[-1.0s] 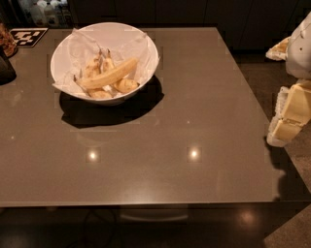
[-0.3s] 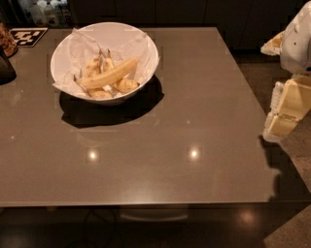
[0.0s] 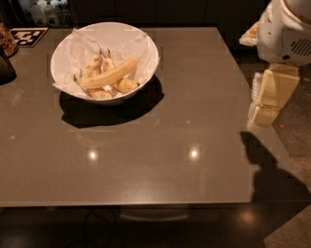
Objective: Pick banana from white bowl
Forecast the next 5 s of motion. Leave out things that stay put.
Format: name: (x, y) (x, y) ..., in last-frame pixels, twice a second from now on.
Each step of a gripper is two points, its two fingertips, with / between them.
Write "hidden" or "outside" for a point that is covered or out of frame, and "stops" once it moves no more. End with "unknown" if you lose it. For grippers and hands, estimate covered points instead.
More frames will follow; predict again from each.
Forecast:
robot gripper: (254, 129)/(241, 42) (237, 122)/(218, 37) (209, 107)/(190, 32) (175, 89)/(159, 27) (158, 80)/(143, 24) (144, 71)/(129, 22) (126, 63)/(113, 26) (121, 67)/(110, 38) (119, 74)/(108, 49) (117, 77)/(108, 56) (117, 81)/(107, 62)

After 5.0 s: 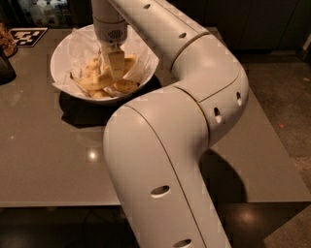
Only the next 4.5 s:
yellow banana: (106, 77) (105, 77) (105, 77) (106, 77) (106, 77) (109, 78) (112, 76) (115, 72) (115, 66) (116, 67)
robot gripper: (117, 81)/(107, 62) (117, 81)/(107, 62) (117, 81)/(107, 62) (120, 86)/(110, 65) (121, 90)/(112, 69) (121, 88)/(115, 73) (124, 85)/(119, 72) (127, 82)/(123, 68) (129, 79)/(124, 60) (131, 81)/(126, 61)

